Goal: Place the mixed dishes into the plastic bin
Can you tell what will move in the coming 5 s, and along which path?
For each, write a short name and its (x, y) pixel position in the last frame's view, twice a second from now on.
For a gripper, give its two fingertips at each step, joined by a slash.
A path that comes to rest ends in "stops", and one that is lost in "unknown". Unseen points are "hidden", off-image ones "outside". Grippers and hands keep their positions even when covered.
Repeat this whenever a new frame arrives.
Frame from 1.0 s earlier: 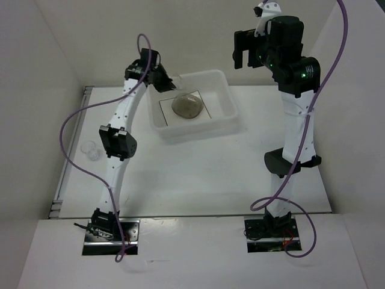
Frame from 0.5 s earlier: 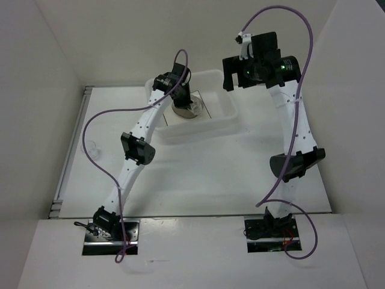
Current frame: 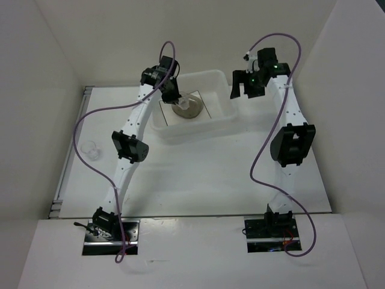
translucent plastic bin: (192, 105) (193, 107) (198, 111) (197, 120) (196, 123) (193, 123) stops
white square plate: (185, 110) (188, 112) (193, 116) (191, 125) (189, 128) (186, 127) stops
brown round dish: (187, 106) (191, 107) (197, 112) (195, 121) (192, 123) (189, 123) stops
clear plastic cup: (183, 103) (183, 105) (187, 104) (189, 104) (199, 109) (213, 122) (216, 127) stops
robot's left gripper: (177, 103)/(177, 103) (177, 106)/(177, 106) (180, 106)/(180, 106) (184, 106)/(184, 106) (192, 109)/(192, 109) (209, 122)/(209, 122) (207, 129)/(212, 129) (194, 117)/(206, 116) (90, 142)/(100, 129) (78, 172)/(83, 158) (74, 164)/(80, 150)
robot's right gripper: (231, 98)/(248, 98) (230, 120)/(238, 120) (230, 135)/(238, 134) (232, 141)/(240, 138) (226, 133)/(238, 129) (239, 81)/(256, 73) (246, 85)/(264, 76) (243, 90)/(259, 81) (239, 100)/(253, 92) (238, 102)/(252, 95) (239, 103)/(253, 96)

